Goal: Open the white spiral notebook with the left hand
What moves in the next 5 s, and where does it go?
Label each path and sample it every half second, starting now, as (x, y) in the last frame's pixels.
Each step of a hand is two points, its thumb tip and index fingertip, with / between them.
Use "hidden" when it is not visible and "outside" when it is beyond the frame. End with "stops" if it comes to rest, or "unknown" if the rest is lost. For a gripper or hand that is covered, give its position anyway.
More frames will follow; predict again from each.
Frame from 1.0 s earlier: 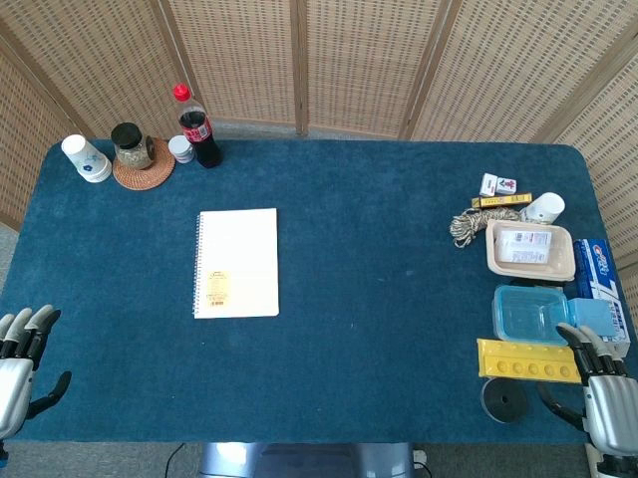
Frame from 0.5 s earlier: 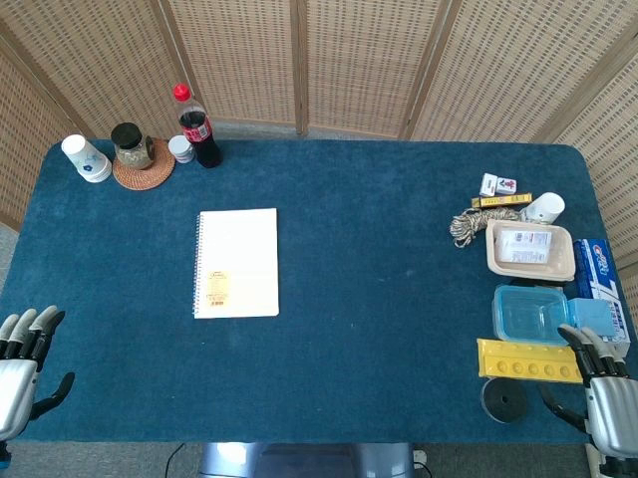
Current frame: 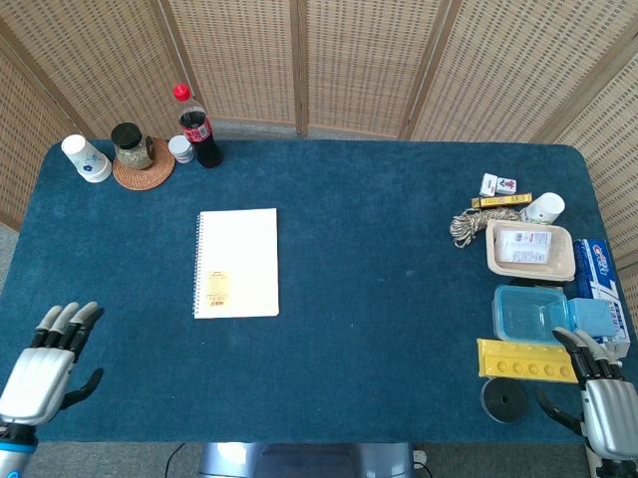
white spiral notebook: (236, 263) (236, 263) (236, 263) (236, 263) (237, 262) (236, 260) (226, 254) (204, 252) (174, 254) (172, 259) (172, 259)
left robot hand: (101, 369)/(103, 310) (190, 347)/(207, 293) (259, 327)/(281, 279) (276, 316)/(295, 271) (277, 313)/(296, 268) (275, 305)/(291, 262) (254, 293)/(266, 252) (198, 289)/(200, 247) (111, 301)/(96, 255) (79, 327)/(60, 278) (57, 372)/(52, 316)
right robot hand: (538, 391)/(553, 332) (554, 390)/(575, 335) (576, 393)/(602, 340) (592, 397)/(625, 343) (600, 400)/(634, 346) (605, 401)/(636, 348) (609, 401)/(636, 348) (609, 397)/(636, 345) (604, 391)/(636, 340) (586, 388)/(617, 332) (559, 379)/(581, 324)

